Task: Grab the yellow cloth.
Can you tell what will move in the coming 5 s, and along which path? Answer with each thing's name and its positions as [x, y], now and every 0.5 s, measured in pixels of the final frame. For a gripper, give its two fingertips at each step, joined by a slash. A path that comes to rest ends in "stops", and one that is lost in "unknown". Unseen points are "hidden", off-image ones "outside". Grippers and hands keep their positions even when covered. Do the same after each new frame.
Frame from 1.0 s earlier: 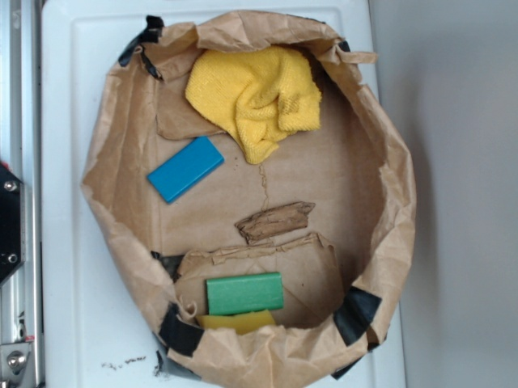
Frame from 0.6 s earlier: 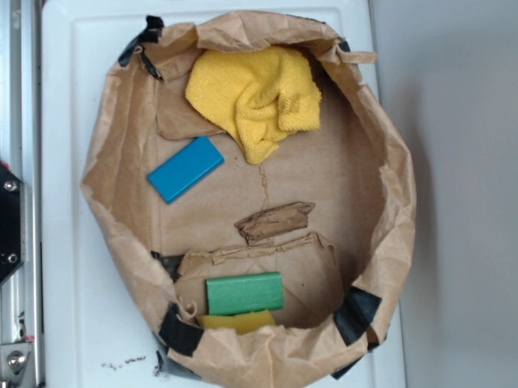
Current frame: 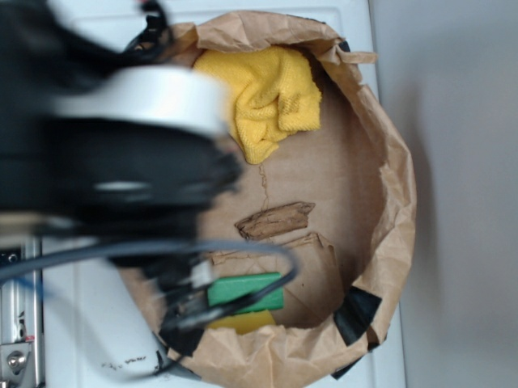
robot's right gripper: [131, 164]/[157, 279] [230, 120]/[280, 195] [222, 123]/[277, 191] [197, 114]/[259, 154] [229, 112]/[279, 144] [190, 131]/[211, 149] [163, 139]/[186, 163] [183, 121]/[240, 162] [189, 111]/[256, 153] [187, 100]/[256, 136] [220, 125]/[284, 158]

